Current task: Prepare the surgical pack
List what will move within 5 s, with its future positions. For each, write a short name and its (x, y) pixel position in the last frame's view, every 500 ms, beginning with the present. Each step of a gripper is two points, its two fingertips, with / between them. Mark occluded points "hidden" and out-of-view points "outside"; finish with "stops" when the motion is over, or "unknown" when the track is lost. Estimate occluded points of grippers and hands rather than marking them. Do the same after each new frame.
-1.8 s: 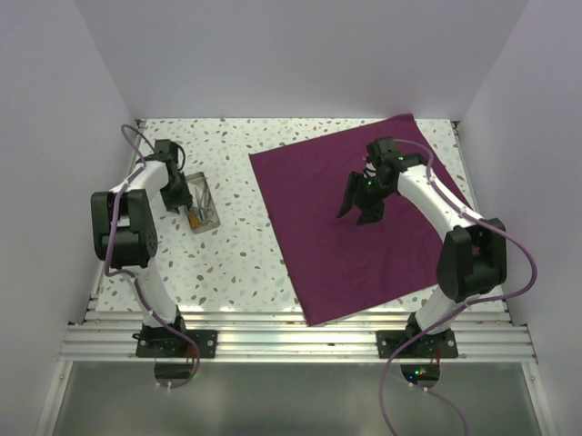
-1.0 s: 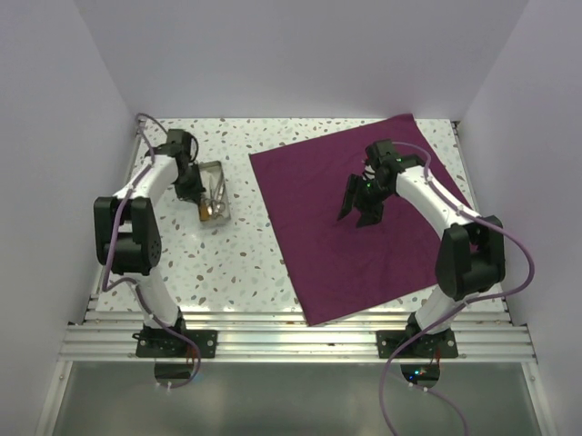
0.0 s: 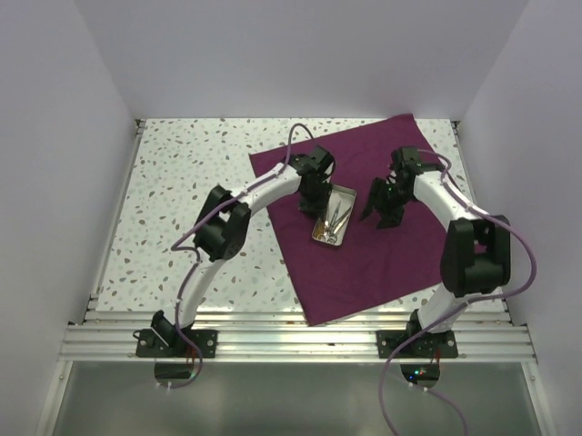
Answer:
metal instrument tray: (334, 215) (327, 213) (324, 213) (324, 215) (341, 225) (353, 226) (351, 217) (351, 216) (347, 216) (303, 217) (296, 222)
purple cloth: (366, 216) (366, 216) (366, 216) (366, 216) (366, 216) (366, 216) (366, 216) (365, 216) (361, 215) (315, 216) (305, 218)
robot's left gripper: (315, 217)/(324, 219) (285, 195)/(298, 196) (276, 190)/(288, 189) (273, 190)/(285, 188) (273, 191)/(284, 188) (273, 193)/(285, 190) (280, 189)/(291, 186) (266, 189)/(280, 187) (258, 190)/(273, 191) (207, 213)/(221, 210) (198, 236)/(214, 233)
robot's right gripper: (361, 220)/(376, 227) (346, 204)/(357, 209) (339, 206)/(345, 209) (341, 212)/(341, 212) (363, 235)/(363, 235) (360, 237)/(360, 237) (361, 221)/(358, 232) (368, 175)/(378, 195) (381, 196)/(400, 209) (371, 205)/(393, 212) (322, 205)/(343, 207)

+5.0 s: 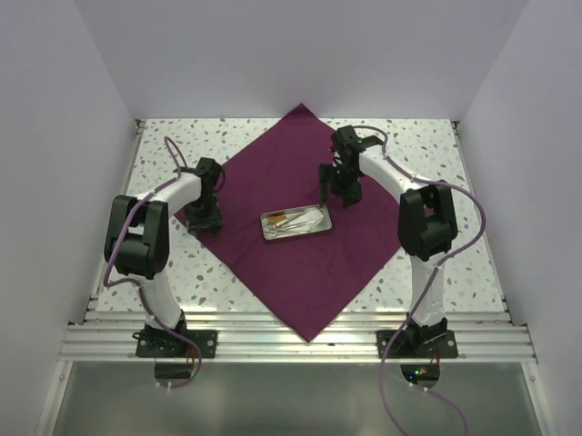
robot's left gripper: (198, 237)/(213, 234) (200, 211)/(216, 207) (202, 212)/(218, 208) (202, 212)/(218, 209) (203, 213)/(219, 209) (204, 213)/(220, 209) (224, 222)/(227, 221) (257, 227)/(257, 226) (234, 228)/(236, 228) (227, 243)/(229, 242) (224, 242)/(227, 240)
robot's right gripper: (322, 206)/(343, 207) (319, 212)/(334, 213) (328, 215)/(329, 215) (332, 215)/(333, 215) (333, 214)/(335, 214) (331, 210)/(338, 209) (330, 210)/(338, 210) (328, 212)/(341, 211) (309, 295)/(327, 282) (297, 348)/(310, 330) (301, 339)/(312, 324)

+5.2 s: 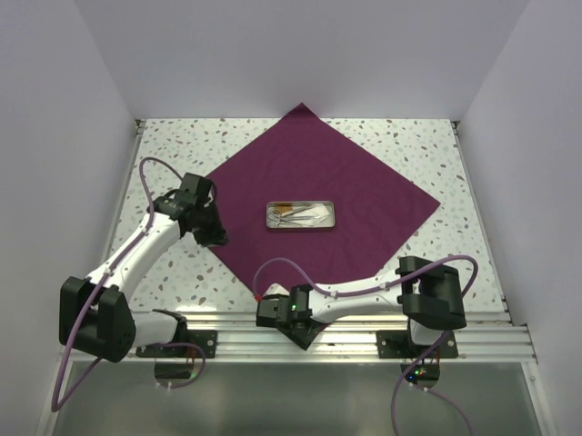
robot's left gripper: (224, 242)/(227, 241) (223, 237)/(227, 235) (221, 228)/(224, 227) (220, 234)/(224, 233) (218, 244)/(221, 243) (222, 250)/(225, 249) (223, 251)/(226, 250) (223, 251)/(226, 250) (222, 251)/(225, 250) (222, 251)/(225, 250) (220, 242)/(223, 242)
robot's right gripper: (308, 340)/(318, 326) (308, 306)/(308, 306) (308, 254)/(309, 254) (314, 327)/(316, 325) (300, 334)/(317, 325) (313, 326)/(327, 333) (313, 322)/(325, 331) (299, 329)/(310, 338) (308, 326)/(314, 332) (304, 331)/(304, 331) (306, 302)/(307, 302)

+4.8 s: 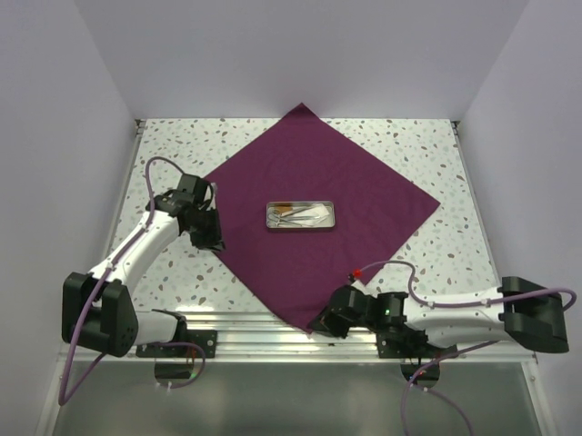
purple cloth: (305, 216) (304, 204) (304, 192) (303, 189) stops
robot's left gripper: (221, 248)/(224, 247) (220, 234)/(223, 233) (220, 227)/(223, 226) (220, 228)/(223, 226) (220, 229)/(223, 227) (221, 230)/(224, 228) (221, 221)/(232, 215) (221, 197)/(222, 196) (225, 209)/(226, 208) (222, 210)/(223, 209) (221, 213)/(223, 212)
robot's right gripper: (309, 326)/(309, 327) (302, 254)/(302, 255) (304, 182)/(304, 182) (295, 172)/(296, 172) (294, 167)/(294, 167) (291, 165)/(292, 166) (297, 152)/(310, 160) (331, 180)/(331, 180) (362, 205)/(362, 205) (370, 200)/(370, 200) (385, 217)/(385, 217)

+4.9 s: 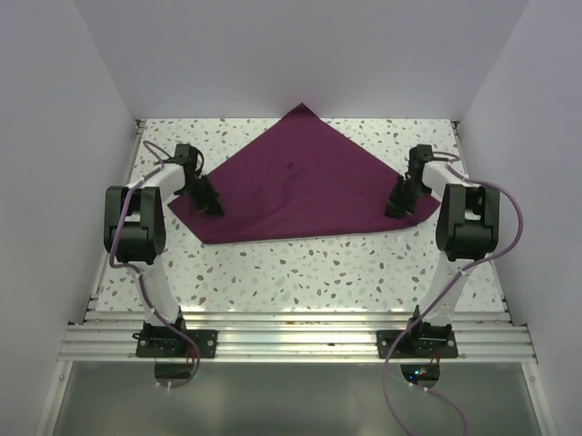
robot's left gripper: (222, 212)/(223, 212) (219, 218)/(220, 218) (219, 213)/(222, 212) (218, 210)/(220, 209) (218, 221)/(220, 219) (217, 231)/(219, 229) (201, 221)/(211, 215) (163, 203)/(174, 195) (173, 205)/(180, 199) (183, 196)/(183, 196) (186, 181)/(186, 181)
robot's right gripper: (385, 217)/(385, 217) (384, 226)/(384, 226) (356, 176)/(367, 180) (296, 165)/(297, 166) (284, 176)/(284, 176) (293, 166)/(293, 166) stops

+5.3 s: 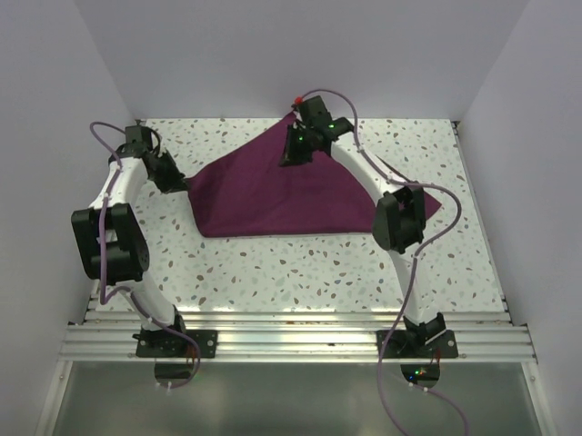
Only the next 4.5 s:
purple cloth: (306, 182) (306, 182) (306, 182) (306, 182) (307, 181) (310, 181) (312, 181) (316, 180) (320, 180) (327, 180)
robot's left gripper: (189, 187)/(189, 187) (189, 188)/(189, 188) (190, 188)/(190, 188) (191, 186)/(191, 186) (194, 182)/(194, 182) (203, 175)/(203, 175) (212, 167)/(212, 167) (231, 157)/(231, 157) (242, 156)/(242, 156) (267, 152)/(267, 152)
robot's right gripper: (280, 166)/(280, 166) (250, 215)/(250, 215) (254, 227)/(254, 227) (255, 227)/(255, 227) (252, 235)/(252, 235) (252, 234)/(252, 234) (254, 228)/(254, 228) (257, 234)/(257, 234) (278, 184)/(278, 184) (289, 187)/(289, 187)

